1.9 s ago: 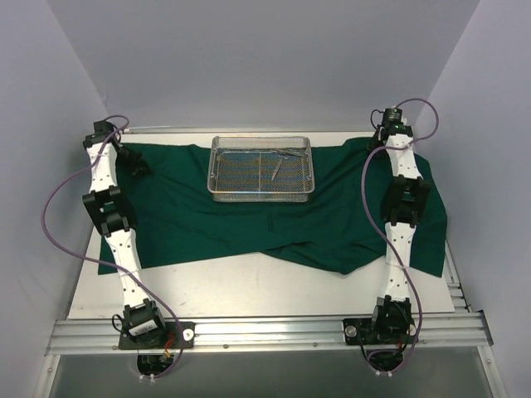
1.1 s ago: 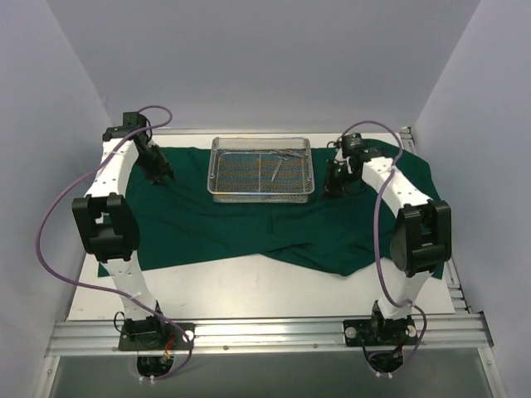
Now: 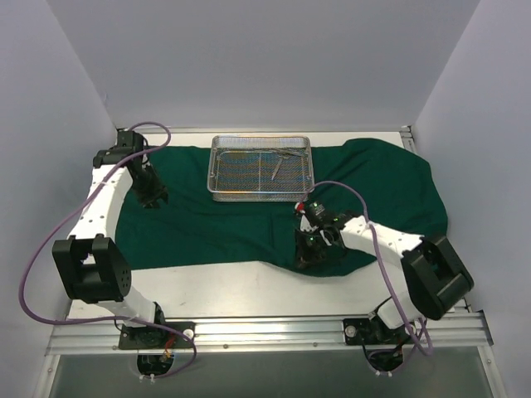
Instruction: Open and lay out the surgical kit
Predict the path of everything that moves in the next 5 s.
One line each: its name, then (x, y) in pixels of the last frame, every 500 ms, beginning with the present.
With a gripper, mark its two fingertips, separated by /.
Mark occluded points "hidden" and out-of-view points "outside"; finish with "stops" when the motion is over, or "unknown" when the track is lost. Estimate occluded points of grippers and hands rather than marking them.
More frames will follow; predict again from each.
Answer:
green surgical drape: (273, 208) (271, 209) (269, 212) (263, 221) (263, 221) (263, 221) (264, 226) stops
left gripper: (162, 206)/(167, 202) (160, 228)/(165, 226) (155, 248)/(159, 245) (116, 243)/(121, 241) (166, 209)/(170, 206) (173, 210)/(177, 208) (172, 213)/(176, 211) (169, 214)/(172, 211) (171, 207)/(174, 204) (171, 198)/(175, 195) (172, 200)/(175, 198)
right gripper: (297, 266)/(301, 268) (275, 237)/(279, 239) (261, 220)/(265, 221) (255, 230)/(259, 232) (337, 196)/(341, 199) (367, 218)/(371, 221) (394, 246)/(398, 248) (412, 236)/(416, 239) (380, 181)/(384, 183) (377, 164)/(382, 166) (381, 155)/(386, 159)

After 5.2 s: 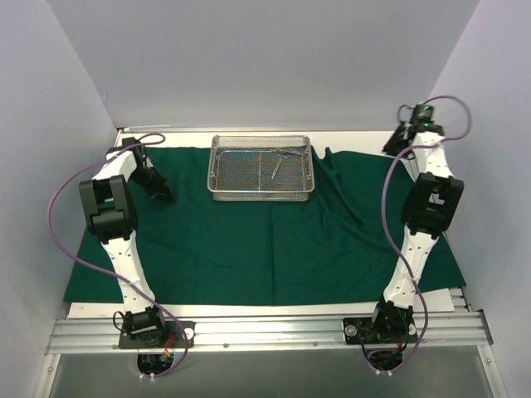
left gripper: (173, 201)/(176, 199) (175, 202)/(178, 200) (177, 202)/(180, 199) (178, 201)/(182, 199) (180, 200)/(183, 198) (181, 199)/(184, 197) (181, 198)/(185, 196) (182, 197)/(185, 195) (182, 198)/(186, 196) (184, 199)/(187, 197) (187, 200)/(190, 197)
right gripper: (382, 151)/(388, 155) (382, 150)/(397, 161) (381, 153)/(395, 162) (381, 157)/(390, 163) (356, 183)/(375, 192) (336, 206)/(366, 218) (352, 199)/(378, 211) (364, 195)/(387, 207) (372, 174)/(386, 180) (387, 146)/(391, 147) (395, 144)/(400, 146)

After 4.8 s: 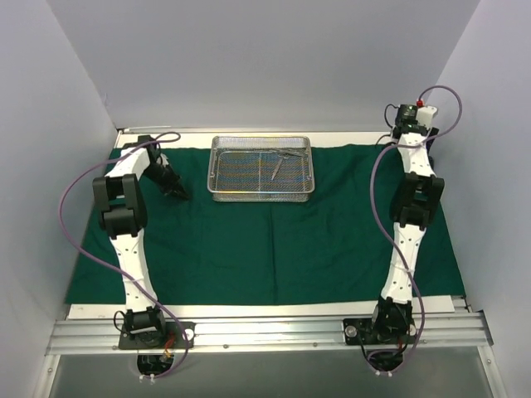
left gripper: (187, 200)/(190, 197) (187, 200)/(190, 197) (186, 192)/(189, 190) (180, 184)/(183, 181) (170, 167)/(173, 164) (170, 166)/(174, 164) (162, 168)/(165, 166) (147, 194)/(151, 192) (147, 213)/(151, 211) (149, 211)/(153, 208) (164, 210)/(168, 207)
right gripper: (397, 145)/(402, 147) (393, 143)/(397, 145) (387, 145)/(391, 148) (386, 143)/(391, 146) (383, 145)/(387, 148) (370, 159)/(374, 162) (380, 165)/(384, 167) (367, 196)/(371, 198) (368, 222)/(372, 224) (376, 214)/(380, 217) (373, 225)/(378, 227)

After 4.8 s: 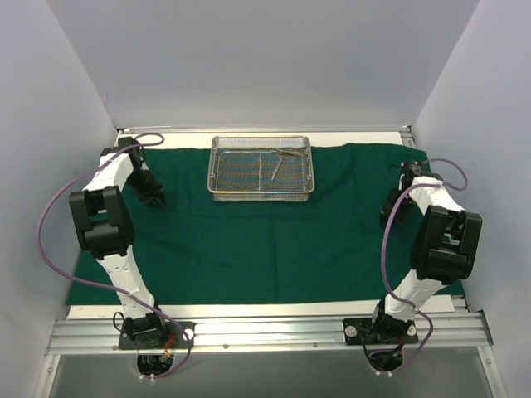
left gripper: (160, 208)/(164, 206) (168, 211)/(172, 209) (175, 216)/(179, 214) (174, 203)/(178, 200) (182, 179)/(186, 176) (179, 177)/(183, 174) (179, 176)/(184, 173) (186, 174)/(196, 167) (205, 173)/(219, 166) (210, 173)/(224, 168) (206, 170)/(221, 165)
right gripper: (380, 225)/(384, 227) (366, 225)/(370, 228) (354, 232)/(358, 234) (359, 206)/(363, 208) (353, 174)/(359, 177) (346, 156)/(361, 163) (320, 145)/(342, 154) (303, 155)/(325, 162) (303, 163)/(321, 167) (302, 165)/(317, 168) (301, 166)/(315, 168)

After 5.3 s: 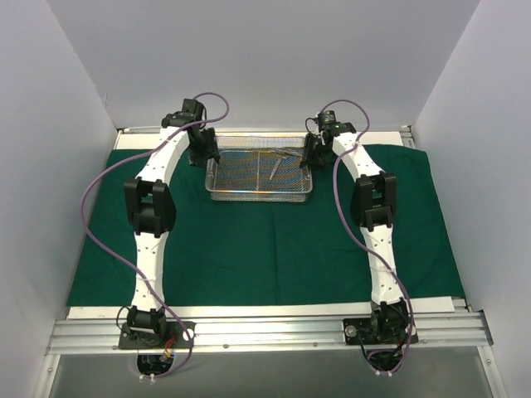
wire mesh tray: (259, 169) (259, 169) (257, 169) (243, 173) (210, 205) (204, 217) (202, 222) stops
small steel scissors: (276, 167) (276, 167) (274, 166) (258, 169) (228, 196) (222, 210) stops
long steel forceps: (285, 152) (285, 152) (282, 151) (265, 154) (232, 179) (225, 192) stops
left gripper: (203, 167)/(219, 163) (196, 169)/(211, 165) (207, 174)/(212, 173) (188, 181)/(193, 180) (151, 219)/(155, 218) (145, 236)/(149, 234) (136, 239)/(153, 229) (132, 229)/(154, 218) (135, 218)/(157, 207) (155, 218)/(174, 209) (169, 215)/(187, 209)
right gripper: (300, 167)/(314, 168) (300, 167)/(313, 168) (300, 167)/(307, 168) (287, 168)/(292, 168) (257, 185)/(262, 185) (249, 195)/(254, 194) (246, 197)/(260, 194) (241, 187)/(262, 183) (228, 182)/(249, 177) (226, 188)/(245, 184) (222, 199)/(241, 196)

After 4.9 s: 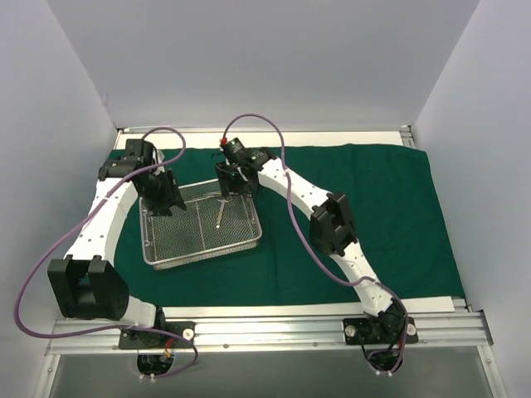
small steel scissors: (221, 213) (221, 213) (221, 213) (221, 213) (221, 213) (221, 213) (219, 215) (213, 207) (216, 200) (221, 197) (223, 196)
left gripper: (168, 216)/(186, 209) (171, 214)/(189, 208) (174, 213)/(194, 207) (183, 209)/(203, 204) (205, 212)/(222, 209) (215, 218)/(223, 216) (217, 220)/(220, 219) (210, 212)/(213, 211) (214, 206)/(217, 205) (219, 203)/(223, 201) (221, 201)/(225, 199)
right gripper: (225, 197)/(243, 193) (216, 205)/(234, 203) (216, 214)/(232, 212) (228, 179)/(248, 180) (277, 163)/(299, 169) (296, 160)/(318, 167) (299, 159)/(321, 167) (275, 166)/(295, 172) (246, 173)/(260, 178) (228, 177)/(239, 183) (226, 180)/(232, 185)

